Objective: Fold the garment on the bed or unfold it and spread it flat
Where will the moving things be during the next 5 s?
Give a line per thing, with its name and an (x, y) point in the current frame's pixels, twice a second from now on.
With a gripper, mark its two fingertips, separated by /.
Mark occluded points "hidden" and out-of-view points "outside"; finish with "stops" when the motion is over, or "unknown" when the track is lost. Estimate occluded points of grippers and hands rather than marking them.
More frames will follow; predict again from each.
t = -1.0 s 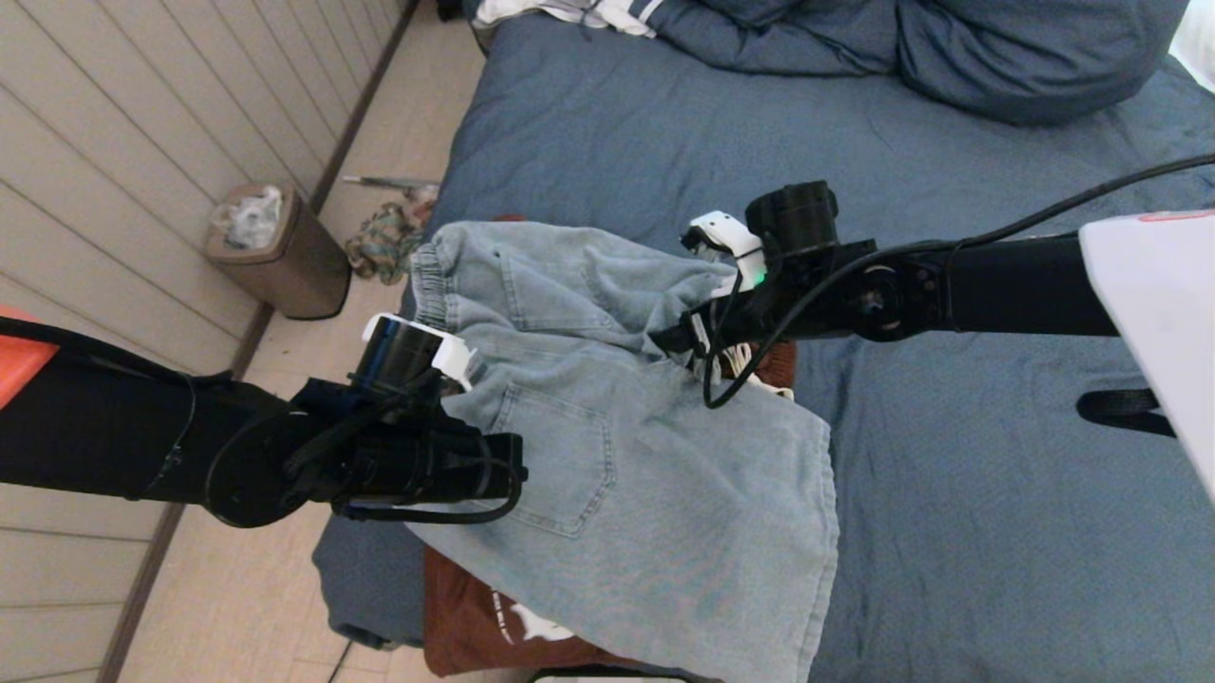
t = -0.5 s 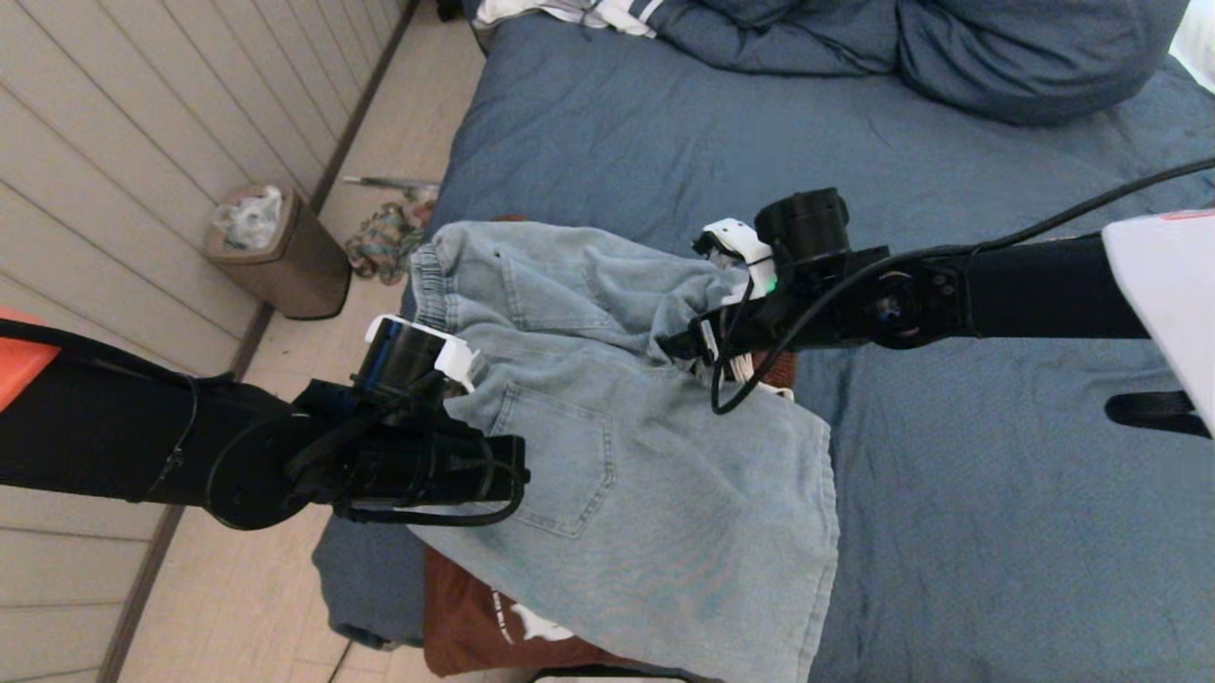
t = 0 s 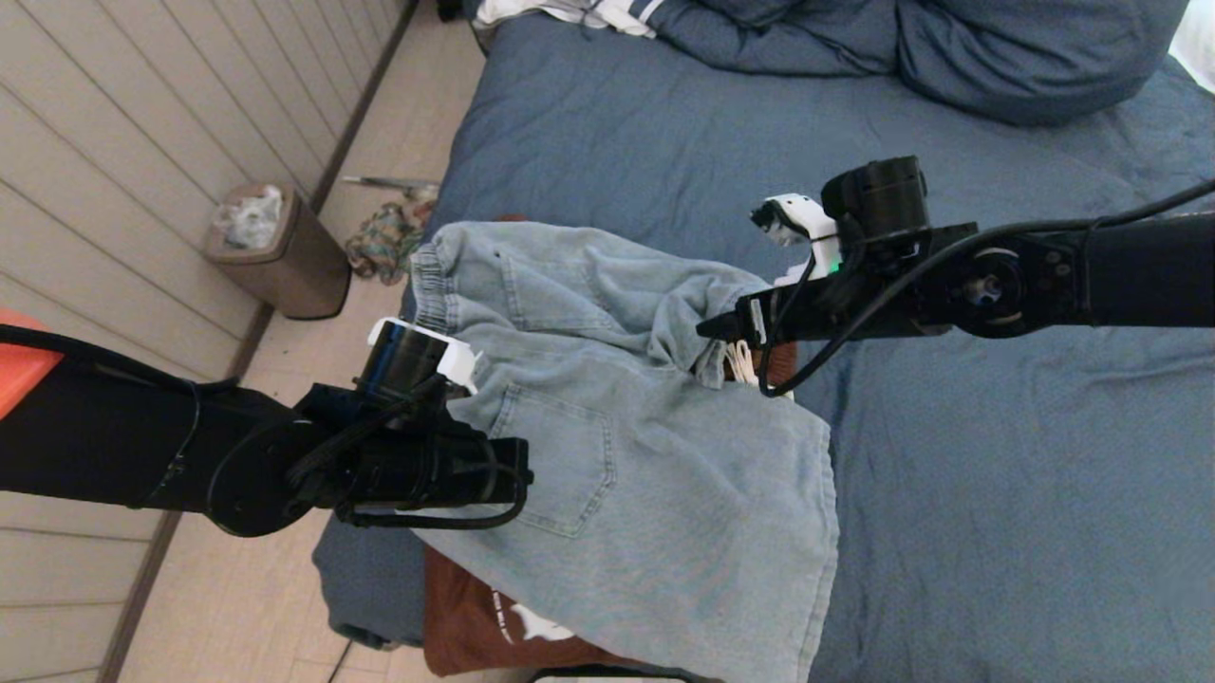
robot's left gripper: (527, 475)/(529, 475) (527, 476)/(529, 475) (527, 475)/(529, 475) (529, 478)/(531, 478) (530, 479)/(532, 479) (531, 479)/(533, 479) (536, 483)/(537, 483) (536, 484)/(537, 484) (534, 479)/(536, 479) (513, 432)/(515, 432) (317, 384)/(319, 384)
robot's right gripper: (696, 328)/(768, 307) (694, 323)/(772, 342) (684, 301)/(761, 325) (693, 305)/(755, 331) (729, 313)/(733, 315) (740, 312)/(744, 315) (834, 285)/(839, 287) (844, 311)/(850, 313) (811, 294)/(862, 315) (855, 232)/(932, 268) (1060, 258)/(1064, 259)

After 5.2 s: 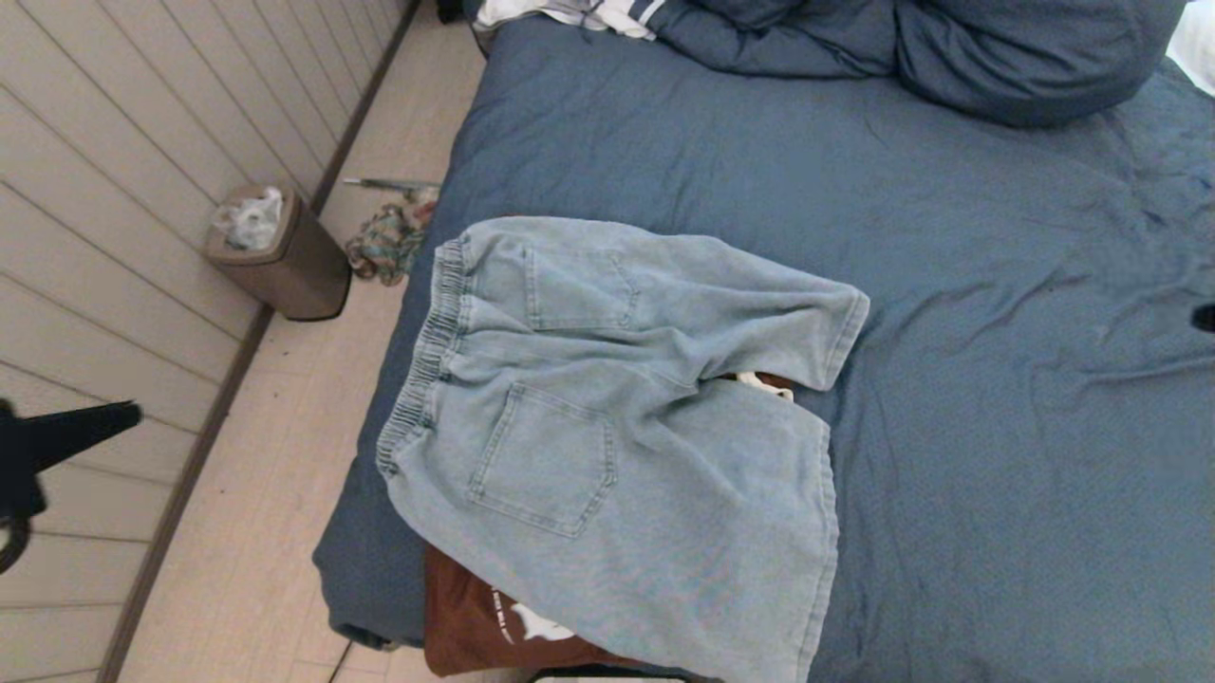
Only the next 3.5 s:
robot's left gripper: (131, 410)/(134, 410) (82, 680)/(84, 681) outside outside outside outside stops
robot's right gripper: (1192, 318)/(1196, 320) outside outside outside outside outside outside outside

